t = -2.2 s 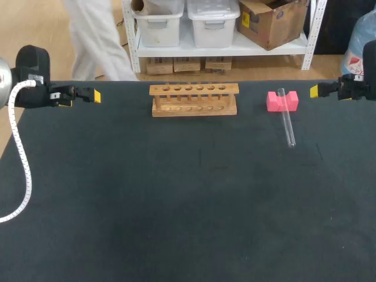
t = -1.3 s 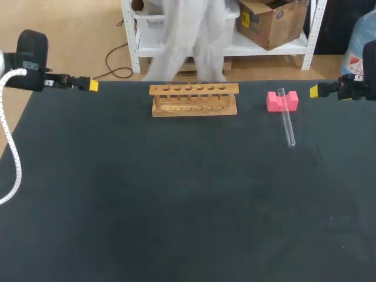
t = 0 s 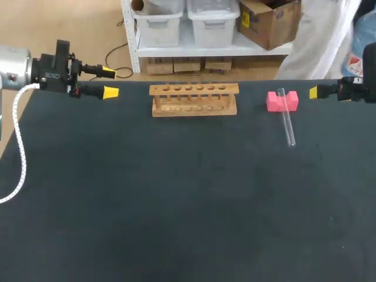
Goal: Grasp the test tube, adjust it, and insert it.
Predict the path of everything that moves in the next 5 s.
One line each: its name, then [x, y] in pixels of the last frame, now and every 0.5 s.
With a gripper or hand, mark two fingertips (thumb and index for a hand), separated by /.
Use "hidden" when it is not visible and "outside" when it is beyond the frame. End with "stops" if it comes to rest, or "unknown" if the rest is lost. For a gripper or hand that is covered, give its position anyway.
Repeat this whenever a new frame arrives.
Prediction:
robot's right gripper: [313, 95]/[339, 97] [312, 95]/[339, 97] [307, 93]/[337, 94] [295, 95]/[325, 94] [284, 106]/[315, 104] [279, 114]/[310, 110] [276, 119]/[306, 113] [274, 119]/[304, 113] [273, 120]/[303, 114] [275, 119]/[298, 115] [279, 117]/[293, 115]

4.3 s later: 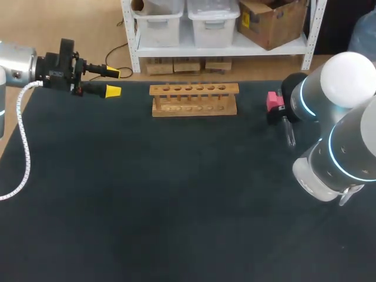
clear glass test tube: [286, 118] [286, 118] [286, 118] [286, 118] [286, 117] [283, 111] [280, 105] [263, 97] [246, 94] [231, 95] [221, 98]
robot's right gripper: [273, 119]/[301, 114] [279, 118]/[294, 115] [279, 118]/[292, 116] [280, 119]/[289, 118] [282, 119]/[289, 118] [283, 114]/[291, 113] [276, 106]/[284, 106] [261, 98]/[269, 98] [240, 95]/[248, 94] [225, 96]/[232, 96] [216, 103]/[224, 102]

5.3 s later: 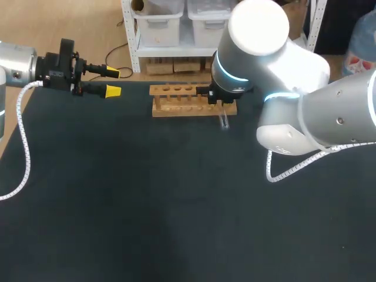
clear glass test tube: [220, 98] [220, 103] [219, 106] [219, 105] [226, 99] [236, 91] [239, 90] stops
human hand: outside outside outside outside outside outside outside outside [273, 86]/[276, 95] [237, 93]/[241, 105] [226, 96]/[236, 105]
robot's right gripper: [215, 103]/[223, 103] [216, 107]/[223, 107] [215, 108]/[222, 108] [214, 109]/[220, 109] [221, 100]/[229, 100] [232, 93]/[240, 92] [234, 91]/[242, 90] stops

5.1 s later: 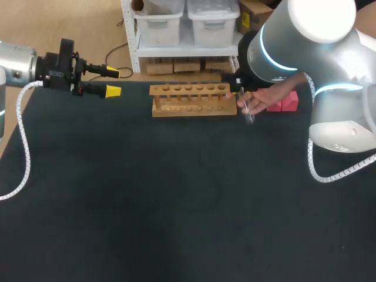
clear glass test tube: [241, 90] [241, 90] [241, 91] [232, 93] [222, 95] [220, 96] [220, 95] [219, 100] [219, 104] [219, 102] [221, 96]
human hand: [226, 96]/[238, 104] outside outside outside outside outside [182, 10]/[187, 14] [87, 7]/[94, 11] [31, 6]/[38, 9] outside outside
robot's right gripper: [236, 91]/[244, 91] [236, 91]/[244, 91] [236, 91]/[244, 91] [231, 97]/[238, 96] [219, 100]/[227, 99] [218, 101]/[225, 100] [218, 101]/[225, 100] [216, 103]/[223, 102] [216, 106]/[223, 105] [216, 104]/[224, 104] [218, 95]/[225, 95]

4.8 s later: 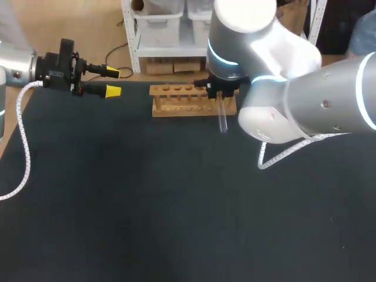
clear glass test tube: [219, 97] [224, 95] [230, 94] stops
robot's right gripper: [216, 99]/[224, 98] [222, 92]/[230, 92] [227, 91]/[235, 90] stops

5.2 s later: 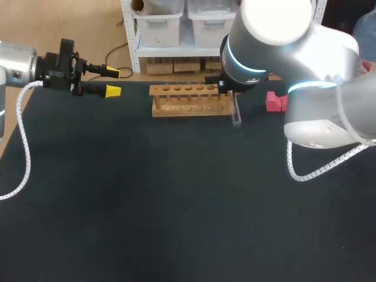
clear glass test tube: [230, 92] [227, 96] [223, 97] [220, 98] [219, 100] [219, 103] [218, 104] [221, 92] [233, 74] [236, 61] [236, 49]
robot's right gripper: [226, 92]/[234, 92] [223, 97]/[231, 96] [220, 99]/[227, 98] [216, 100]/[224, 99] [215, 102]/[222, 101] [215, 105]/[222, 104] [214, 106]/[221, 105] [215, 96]/[223, 95] [228, 73]/[236, 71] [231, 57]/[239, 55] [232, 51]/[240, 49]

